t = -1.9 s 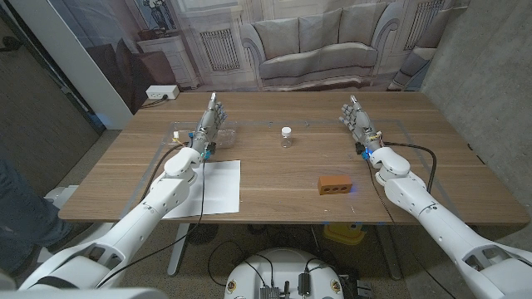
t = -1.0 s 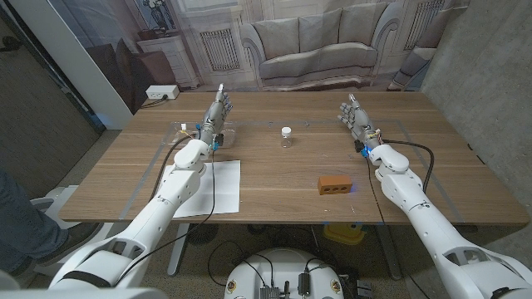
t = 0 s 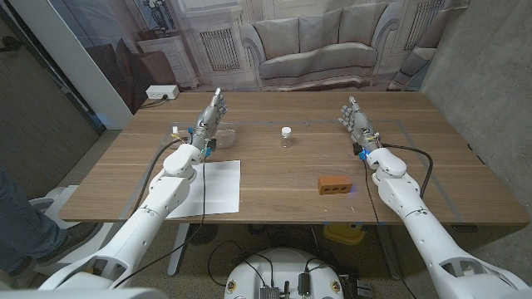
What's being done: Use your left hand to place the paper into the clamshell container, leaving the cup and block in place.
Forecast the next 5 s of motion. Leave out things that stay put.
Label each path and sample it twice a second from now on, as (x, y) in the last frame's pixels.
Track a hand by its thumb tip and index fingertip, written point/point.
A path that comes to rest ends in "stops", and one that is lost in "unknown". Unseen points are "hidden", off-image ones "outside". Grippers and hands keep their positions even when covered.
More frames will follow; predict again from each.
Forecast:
left robot hand: (219, 89)/(222, 97) (216, 91)/(219, 99) (217, 94)/(220, 102) (218, 98)/(220, 105) (218, 102)/(218, 108) (217, 106)/(213, 111) (211, 111)/(207, 114) (206, 116)/(201, 118) (201, 121)/(196, 121) (196, 128)/(192, 127) (195, 135)/(190, 132)

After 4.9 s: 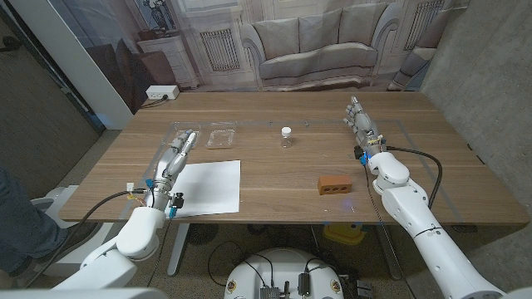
left robot hand: (194, 134)/(190, 131) (198, 138)/(191, 134) (202, 142)/(192, 135) (206, 145)/(190, 135) (211, 148)/(191, 136) (214, 150)/(192, 137) (209, 154)/(184, 142) (208, 159)/(183, 144) (208, 162)/(183, 146) (210, 165)/(184, 149) (212, 167)/(187, 151)

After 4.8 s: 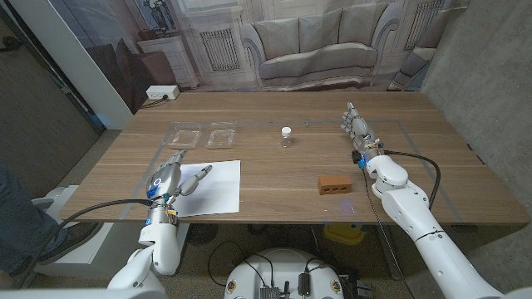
left robot hand: (211, 166)/(185, 150) (214, 169)/(190, 152) (217, 172)/(193, 154) (220, 175)/(196, 157) (222, 178)/(200, 160) (226, 180)/(204, 162) (229, 183)/(207, 165) (227, 184)/(208, 166) (224, 182)/(207, 164) (221, 181)/(206, 163) (218, 180)/(207, 162)

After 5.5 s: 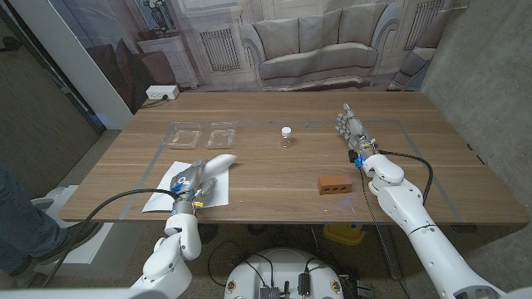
white sheet of paper: (194, 183) (201, 183) (206, 185) (207, 185) (208, 184) (210, 183) (210, 182) (208, 181) (207, 180) (206, 179) (201, 173)
left robot hand: (214, 179)/(207, 161) (212, 172)/(205, 151) (213, 167)/(203, 145) (218, 168)/(204, 146) (222, 171)/(209, 150) (227, 174)/(215, 154) (228, 175)/(219, 157) (224, 174)/(220, 159) (222, 173)/(221, 162) (219, 171)/(219, 161) (214, 165)/(214, 155)

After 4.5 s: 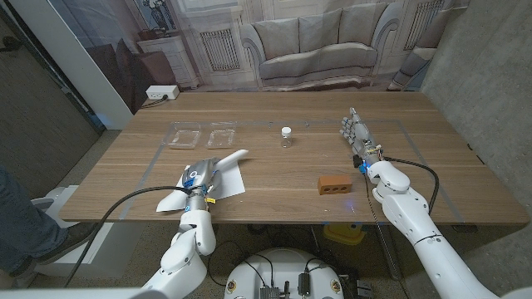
white sheet of paper: (206, 179) (201, 173) (195, 168) (191, 160) (187, 152) (183, 144) (180, 135) (177, 127) (175, 121) (175, 118) (180, 115)
left robot hand: (219, 171)/(219, 161) (214, 165)/(214, 155) (209, 159)/(209, 149) (206, 152)/(205, 142) (204, 145)/(202, 134) (201, 137)/(199, 125) (198, 126)/(196, 115) (195, 118)/(194, 107) (192, 112)/(189, 100) (190, 108)/(187, 97) (192, 106)/(188, 95)

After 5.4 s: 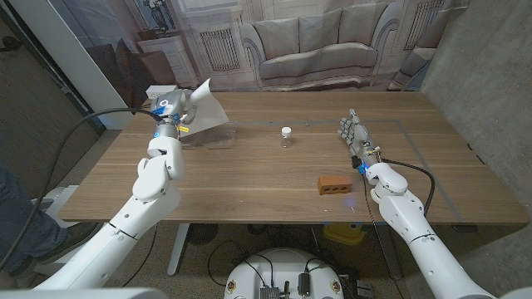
white sheet of paper: (188, 114) (191, 117) (192, 121) (193, 123) (194, 124) (189, 144) (185, 158) stops
left robot hand: (195, 107)/(190, 94) (199, 110)/(194, 96) (199, 115)/(194, 100) (200, 117)/(196, 102) (199, 118)/(195, 103) (199, 122)/(194, 105) (200, 125)/(194, 107) (203, 125)/(195, 109) (205, 125)/(196, 110) (205, 119)/(194, 104) (204, 111)/(191, 95)

